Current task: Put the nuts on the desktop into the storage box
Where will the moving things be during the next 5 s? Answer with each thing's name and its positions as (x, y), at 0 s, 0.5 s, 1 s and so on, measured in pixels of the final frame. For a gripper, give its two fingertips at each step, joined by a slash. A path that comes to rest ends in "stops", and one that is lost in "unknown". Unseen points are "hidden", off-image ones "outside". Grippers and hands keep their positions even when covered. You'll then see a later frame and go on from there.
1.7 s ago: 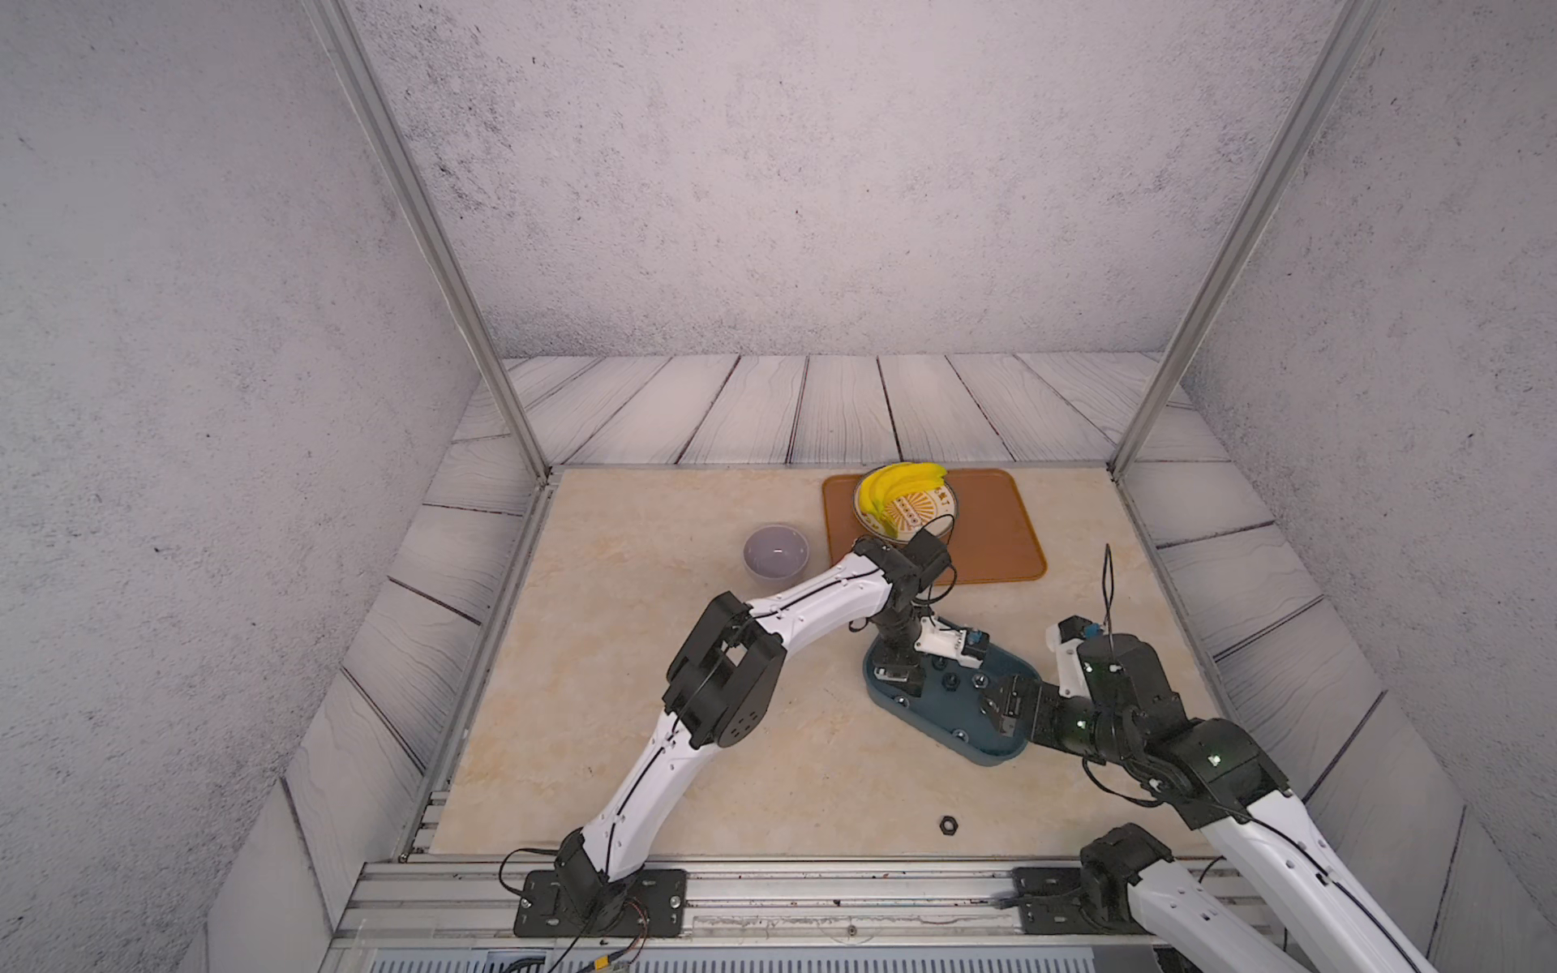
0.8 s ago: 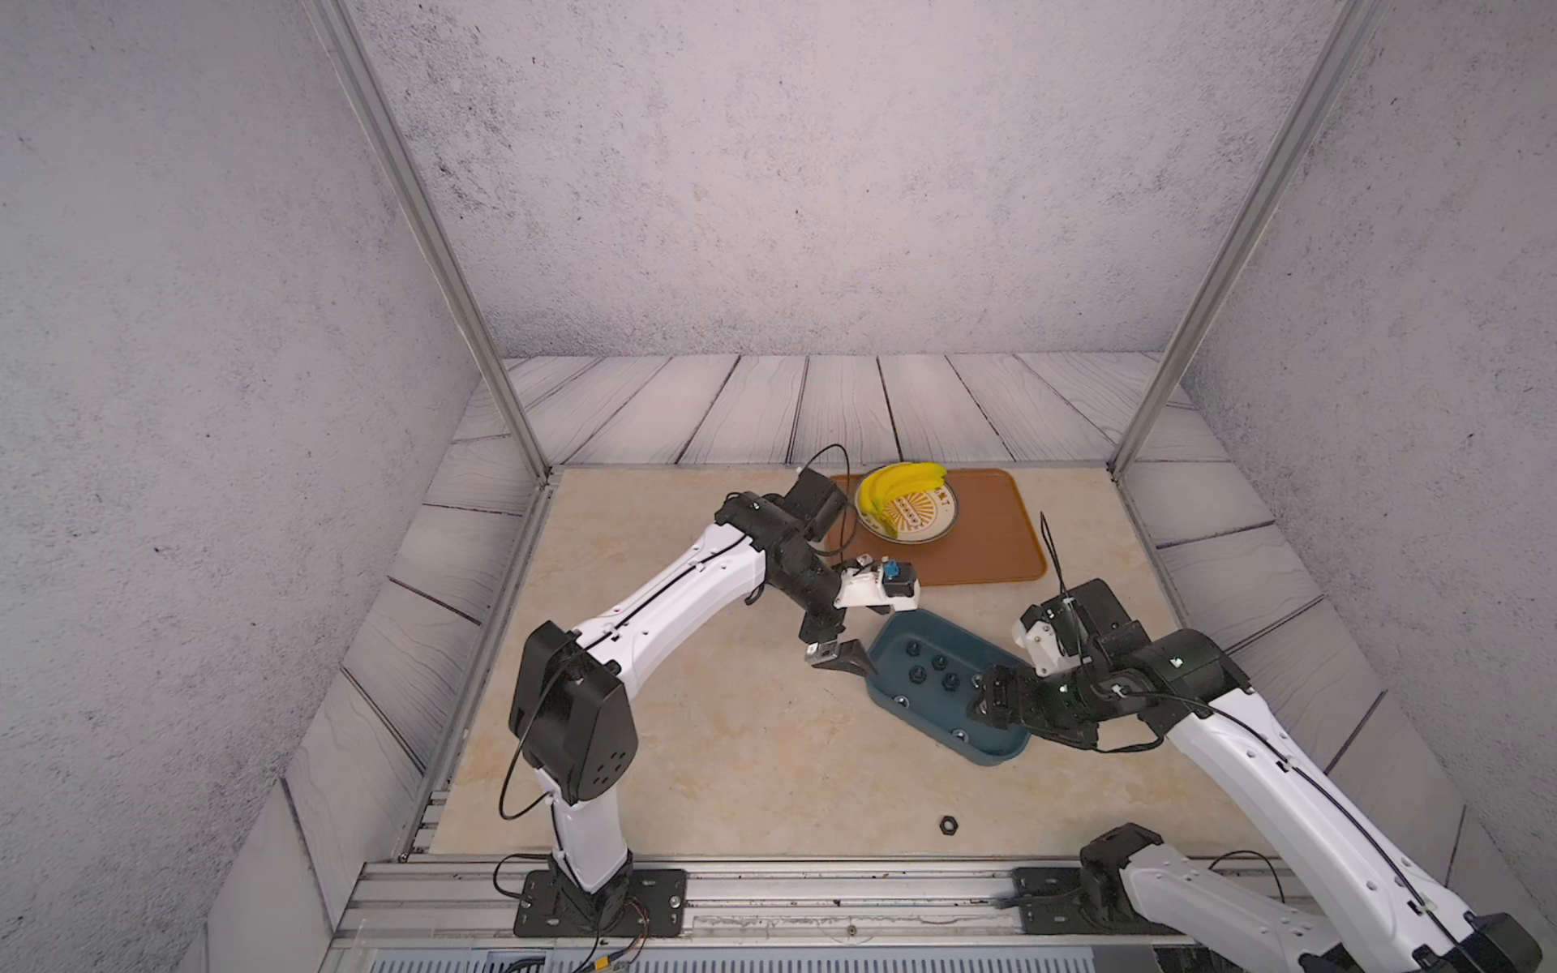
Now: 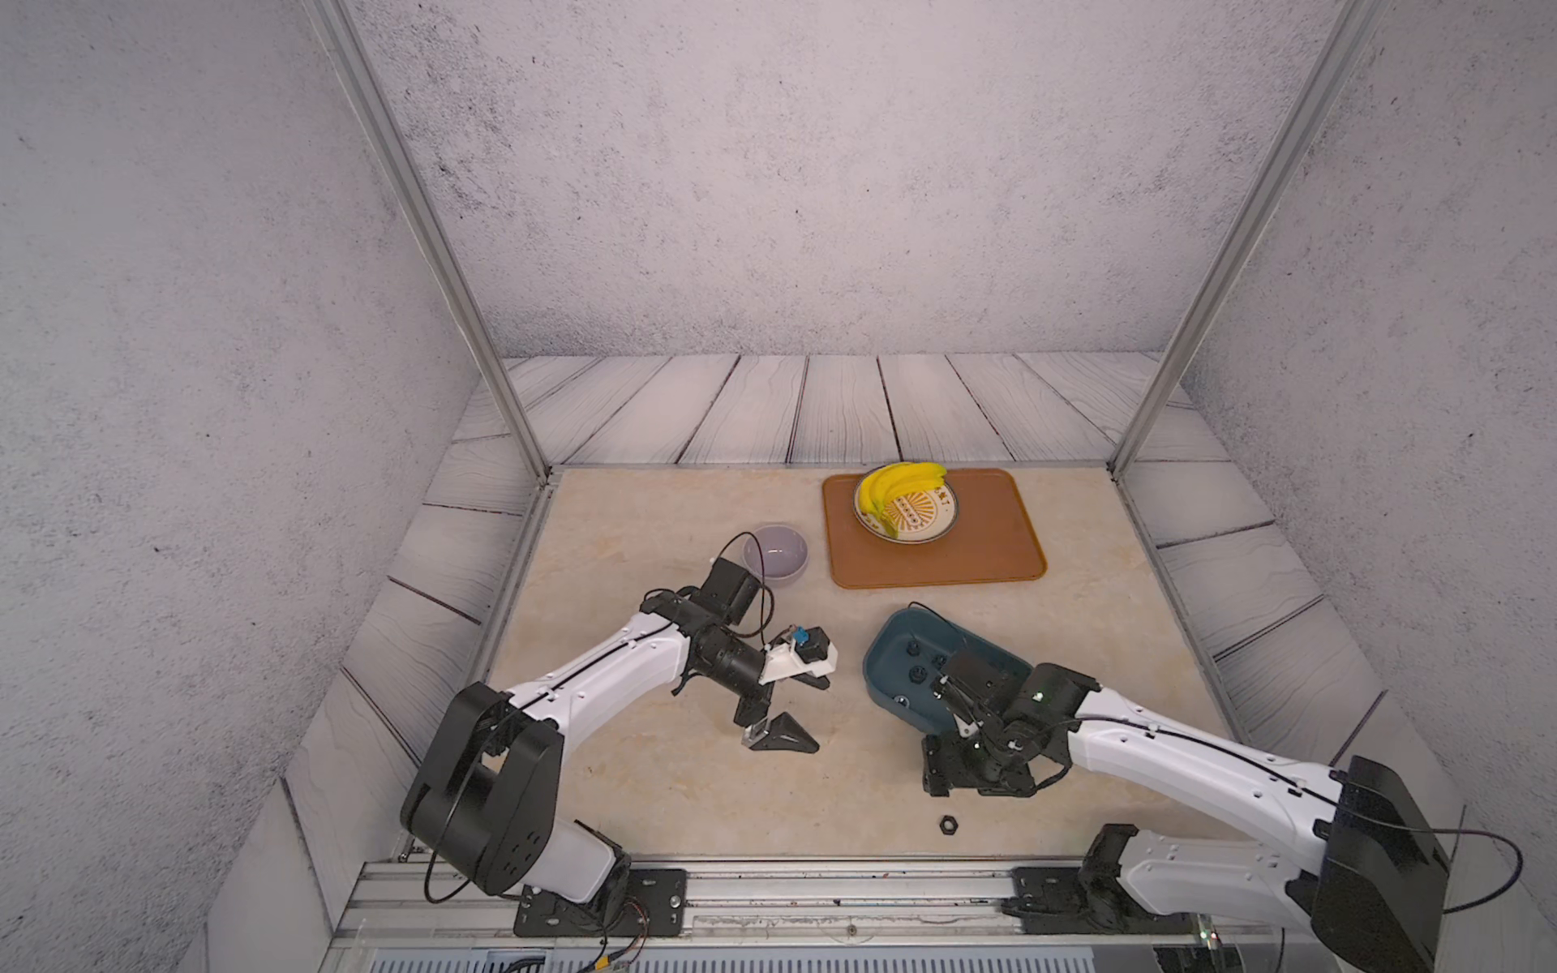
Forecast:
robot's left gripper: (826, 686)/(816, 748) (828, 708)/(813, 774) (829, 721)/(812, 786) (828, 723)/(810, 788) (833, 727)/(812, 792) (832, 730)/(810, 794) (832, 730)/(810, 795) (840, 719)/(818, 784) (844, 677)/(822, 744) (853, 650)/(829, 718) (869, 611)/(855, 674)
robot's right gripper: (926, 785)/(985, 787) (929, 814)/(978, 812) (928, 822)/(965, 820) (929, 818)/(966, 813) (937, 832)/(969, 822) (940, 836)/(964, 826) (936, 828)/(951, 821) (932, 813)/(946, 806) (922, 759)/(938, 752) (946, 717)/(962, 714) (963, 686)/(978, 685)

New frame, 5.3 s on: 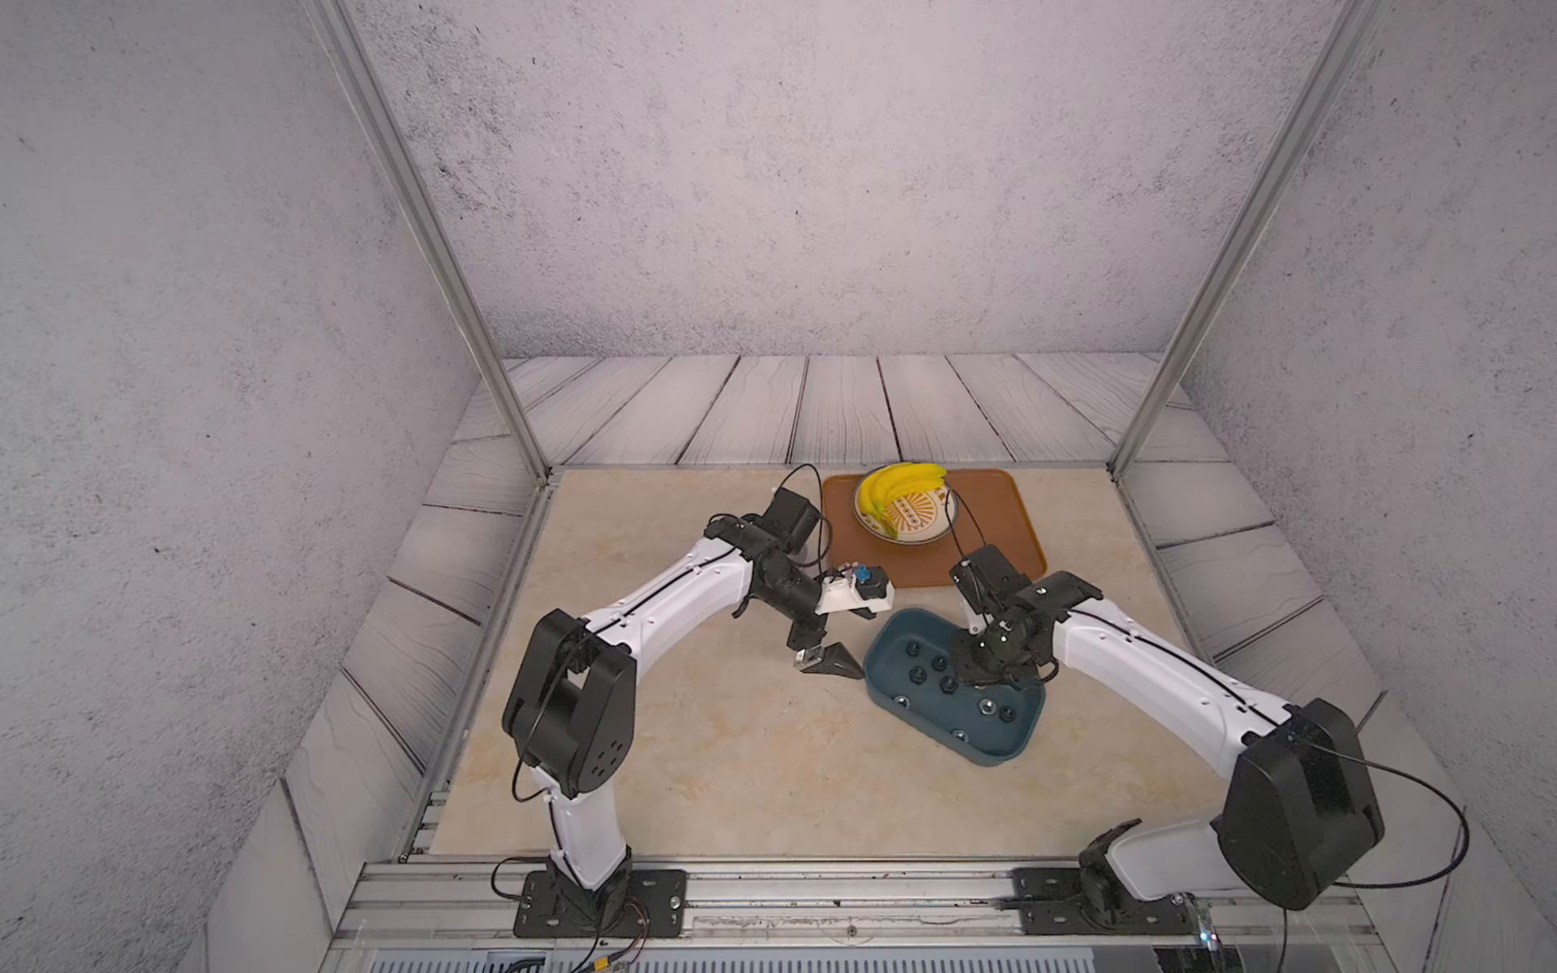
black hex nut: hidden hidden hidden hidden hidden (961, 669) (961, 669) (945, 664) (903, 652) (887, 648) (877, 646)
teal storage box: (954, 686) (954, 686) (954, 686) (954, 686) (954, 686) (954, 686) (954, 686) (938, 681) (898, 669) (882, 665) (872, 663)
robot's left gripper: (873, 617)/(863, 675) (887, 621)/(884, 674) (895, 622)/(897, 676) (897, 631)/(898, 684) (885, 641)/(881, 696) (822, 610)/(825, 674) (742, 583)/(775, 633) (675, 591)/(719, 626) (657, 587)/(705, 619) (633, 594)/(685, 617) (621, 601)/(677, 616)
robot's right gripper: (962, 673)/(977, 672) (961, 661)/(976, 661) (958, 669)/(973, 669) (953, 668)/(973, 668) (957, 654)/(984, 655) (986, 588)/(1050, 595) (1016, 658)/(1084, 689) (989, 686)/(1037, 703) (950, 673)/(983, 679) (917, 658)/(953, 664) (973, 591)/(1034, 596)

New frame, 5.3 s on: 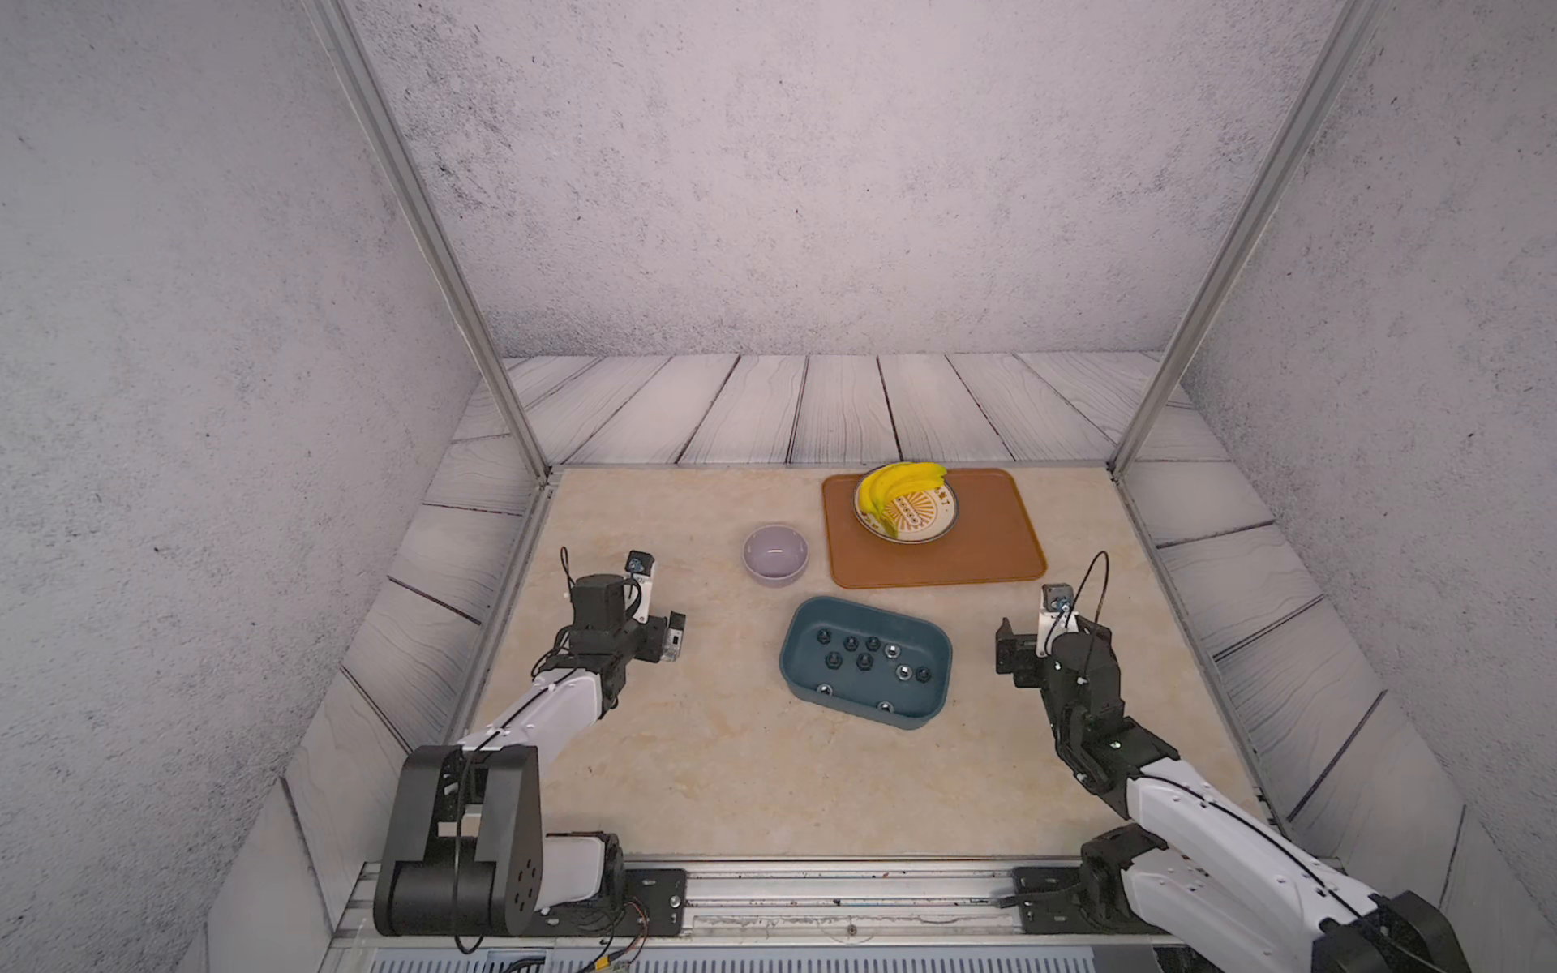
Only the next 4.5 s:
robot's right gripper: (1007, 621)/(1076, 620) (1022, 605)/(1087, 610) (1017, 585)/(1077, 588) stops

